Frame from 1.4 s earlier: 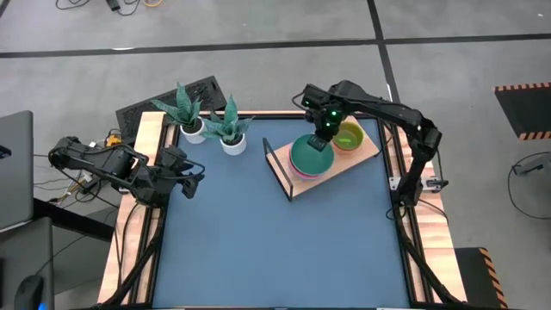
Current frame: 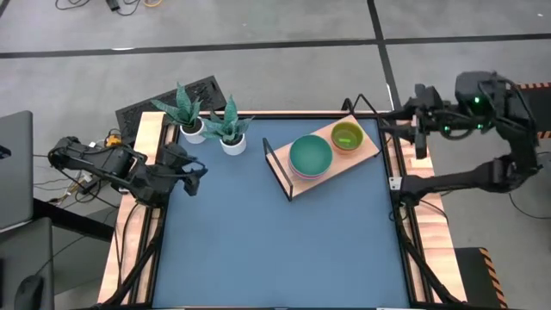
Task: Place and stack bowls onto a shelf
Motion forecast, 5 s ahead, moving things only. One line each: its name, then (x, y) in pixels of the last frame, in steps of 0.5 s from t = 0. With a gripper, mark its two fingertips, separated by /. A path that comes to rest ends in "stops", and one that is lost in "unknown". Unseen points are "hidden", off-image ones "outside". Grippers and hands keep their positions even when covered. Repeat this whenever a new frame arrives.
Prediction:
robot's left gripper: (199, 159)/(208, 169) (196, 147)/(200, 159) (196, 158)/(197, 171) (211, 181)/(209, 192) (216, 186)/(214, 199) (216, 188)/(214, 201) (193, 202)/(180, 191) (187, 225)/(181, 213) (198, 232)/(202, 226) stops
robot's right gripper: (377, 127)/(378, 116) (376, 151)/(375, 142) (379, 160)/(376, 151) (364, 171)/(362, 162) (347, 186)/(345, 178) stops

